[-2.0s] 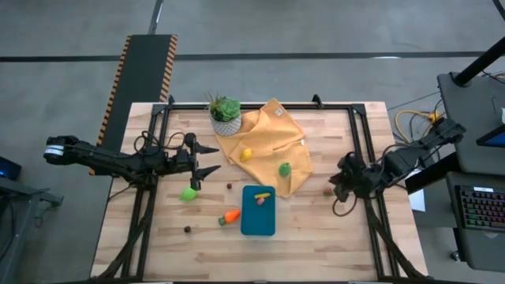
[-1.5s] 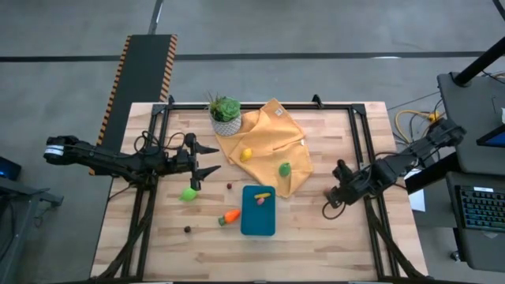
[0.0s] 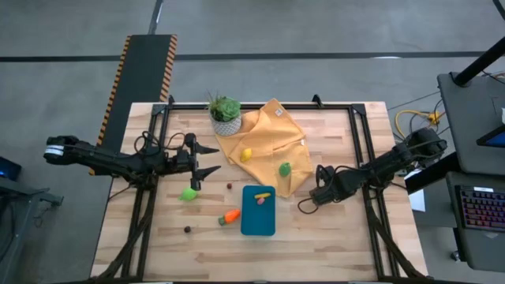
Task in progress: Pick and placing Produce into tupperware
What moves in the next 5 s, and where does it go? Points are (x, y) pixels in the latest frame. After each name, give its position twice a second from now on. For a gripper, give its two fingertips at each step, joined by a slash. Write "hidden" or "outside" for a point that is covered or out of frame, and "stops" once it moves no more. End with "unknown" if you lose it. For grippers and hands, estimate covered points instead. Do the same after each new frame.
red strawberry: hidden hidden hidden hidden (312, 174) (309, 173) (301, 190) (297, 207) (289, 201) (278, 196) (269, 196)
robot's right gripper: (320, 193)/(334, 187) (323, 193)/(332, 189) (325, 193)/(330, 190) (324, 192)/(329, 189) (310, 181)/(314, 178) (304, 170)/(308, 165) (297, 191)/(299, 184) (294, 214)/(293, 206) (287, 205)/(286, 198) (270, 201)/(269, 194) (259, 202)/(257, 195)

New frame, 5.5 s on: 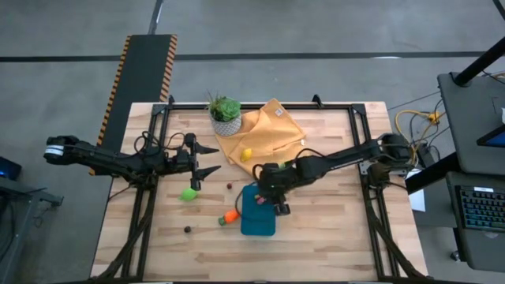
robot's right gripper: (265, 200)/(264, 194) (265, 202)/(263, 197) (267, 201)/(265, 193) (266, 200)/(264, 192) (247, 186)/(246, 178) (282, 168)/(282, 161) (302, 165)/(303, 158) (297, 173)/(301, 158) (285, 178)/(290, 162) (277, 178)/(283, 163) (278, 174)/(284, 160)

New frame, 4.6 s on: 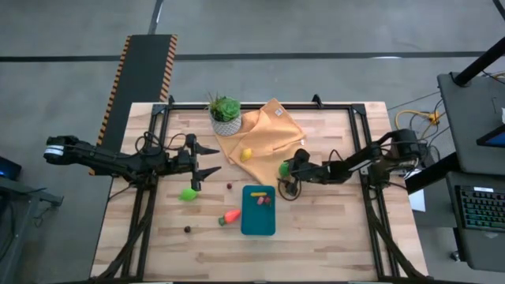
dark green toy fruit: (285, 170) (285, 169) (285, 167) (282, 170) (280, 173) (277, 183) (273, 192) (260, 194) (252, 197) stops
robot's right gripper: (277, 178)/(283, 162) (278, 174)/(283, 161) (279, 171)/(283, 163) (277, 170)/(281, 162) (271, 170)/(273, 161) (274, 191)/(272, 181) (271, 196)/(270, 186) (253, 202)/(251, 192) (250, 203)/(248, 193) (246, 207)/(244, 198) (247, 206)/(245, 197)

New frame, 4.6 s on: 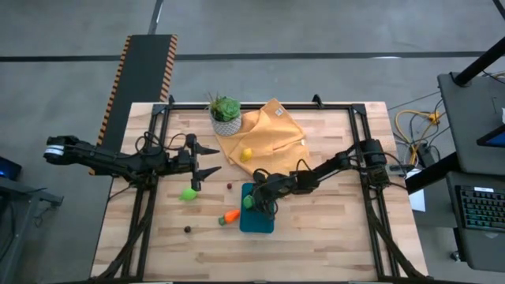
robot's left gripper: (220, 152)/(221, 166) (220, 152)/(221, 166) (220, 152)/(221, 166) (220, 152)/(221, 166) (220, 152)/(221, 166) (220, 152)/(221, 166) (220, 152)/(221, 166) (220, 151)/(221, 166) (221, 148)/(223, 163) (237, 139)/(243, 158) (237, 125)/(249, 137)
robot's right gripper: (246, 208)/(244, 199) (247, 206)/(245, 196) (247, 201)/(245, 191) (247, 200)/(246, 188) (246, 198)/(245, 185) (267, 182)/(266, 169) (302, 177)/(301, 164) (308, 175)/(307, 164) (308, 175)/(307, 163) (308, 173)/(308, 162) (310, 168)/(311, 157)

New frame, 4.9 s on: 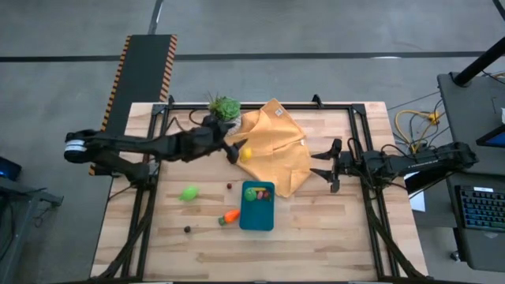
robot's left gripper: (235, 125)/(246, 139) (242, 130)/(255, 142) (237, 138)/(251, 147) (237, 144)/(251, 152) (238, 148)/(252, 156) (239, 149)/(253, 157) (241, 151)/(252, 158) (242, 156)/(250, 160) (245, 150)/(252, 154) (246, 149)/(253, 154) (250, 153)/(255, 159)

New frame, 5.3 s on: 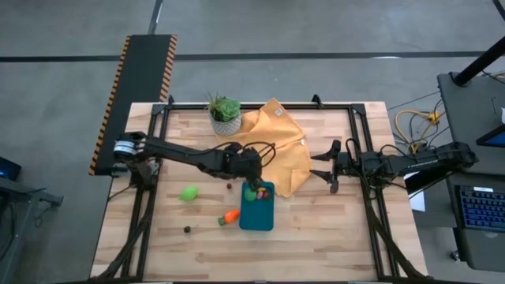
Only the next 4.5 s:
yellow lemon: hidden (263, 190) (259, 198) (255, 203) (254, 209) (255, 213) (257, 217) stops
robot's left gripper: (253, 161)/(258, 168) (260, 183)/(262, 192) (257, 196)/(258, 205) (251, 201)/(253, 210) (250, 206)/(251, 215) (249, 208)/(250, 216) (249, 207)/(250, 217) (254, 205)/(254, 217) (264, 176)/(265, 190) (254, 164)/(257, 178)

